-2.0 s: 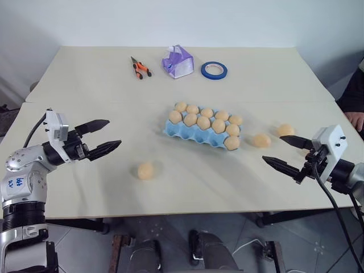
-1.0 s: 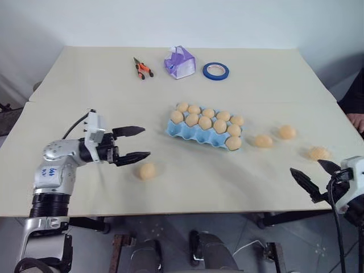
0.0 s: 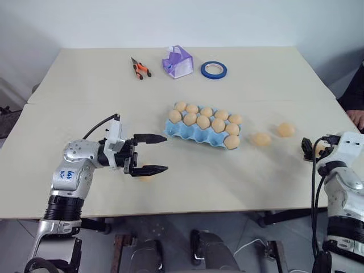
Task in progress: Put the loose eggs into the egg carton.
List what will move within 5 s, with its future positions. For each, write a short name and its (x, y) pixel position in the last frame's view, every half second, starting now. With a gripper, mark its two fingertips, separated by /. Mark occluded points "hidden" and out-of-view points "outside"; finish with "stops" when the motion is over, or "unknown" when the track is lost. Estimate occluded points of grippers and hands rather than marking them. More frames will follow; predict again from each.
brown egg: (317, 151) (317, 149) (305, 127) (218, 125) (215, 135) (216, 138) (216, 138) (214, 138) (216, 138) (214, 138) (213, 138)
brown egg: (261, 139) (260, 139) (255, 137) (261, 138) (259, 138) (261, 140) (262, 139) (259, 138) (262, 140) (255, 131) (210, 123)
brown egg: (286, 130) (285, 129) (279, 127) (286, 129) (283, 127) hidden (287, 130) (284, 129) (287, 129) (285, 127) (284, 128)
left gripper: (167, 139)/(168, 168) (165, 140)/(168, 168) (165, 139)/(168, 168) (159, 134)/(164, 163) (155, 134)/(160, 162) (154, 133)/(160, 161) (153, 133)/(160, 160) (150, 133)/(156, 159) (146, 133)/(154, 159) stops
right gripper: (304, 138)/(331, 141) (303, 141)/(324, 141) (291, 121)/(312, 120) (205, 123)/(223, 117) (196, 130)/(217, 119) (230, 139)/(250, 126) (272, 165)/(294, 152) (273, 146)/(297, 135) (256, 142)/(276, 135) (247, 132)/(265, 127) (203, 126)/(221, 119)

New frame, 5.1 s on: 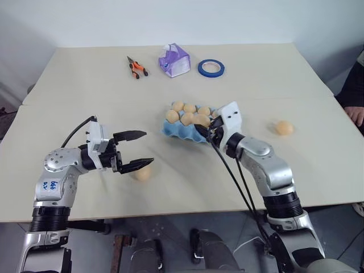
brown egg: (201, 121) (199, 129) (199, 134) (200, 134) (198, 134) (196, 134) stops
brown egg: (284, 128) (285, 128) (286, 129) (286, 129) (283, 128) (282, 127) (265, 126) (223, 125) (181, 124) (179, 131) (179, 131)
left gripper: (147, 133)/(154, 159) (145, 133)/(153, 158) (141, 133)/(149, 159) (129, 136)/(137, 163) (126, 138)/(133, 164) (126, 135)/(135, 161) (125, 137)/(135, 163) (124, 141)/(135, 166) (123, 146)/(135, 169) (119, 148)/(134, 169) (106, 151)/(126, 169)
right gripper: (194, 125)/(212, 118) (205, 132)/(223, 120) (230, 140)/(251, 126) (280, 153)/(305, 145) (286, 134)/(311, 132) (274, 121)/(295, 119) (257, 125)/(274, 121) (214, 127)/(230, 119) (170, 128)/(187, 118) (169, 134)/(186, 116) (200, 154)/(211, 132)

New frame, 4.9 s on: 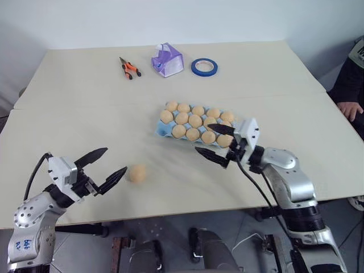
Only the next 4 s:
brown egg: (208, 137) (212, 138) (215, 138) (217, 139) stops
brown egg: (193, 134) (196, 134) (199, 135) (202, 135) stops
brown egg: (179, 131) (183, 131) (186, 131) (188, 131) stops
brown egg: (138, 173) (142, 172) (145, 171) (147, 166) (156, 143) (167, 126) (173, 122) (171, 128) (173, 127)
left gripper: (108, 148)/(127, 167) (100, 160)/(121, 175) (125, 159)/(143, 175) (144, 155)/(158, 168) (153, 136)/(166, 144) (163, 119)/(176, 126) (170, 106)/(187, 117) (167, 127)/(183, 143) (126, 142)/(137, 162)
right gripper: (195, 147)/(207, 125) (224, 182)/(227, 158) (225, 177)/(231, 154) (226, 174)/(234, 151) (226, 171)/(235, 149) (226, 170)/(236, 148) (226, 168)/(237, 148) (226, 170)/(237, 150) (232, 176)/(239, 153)

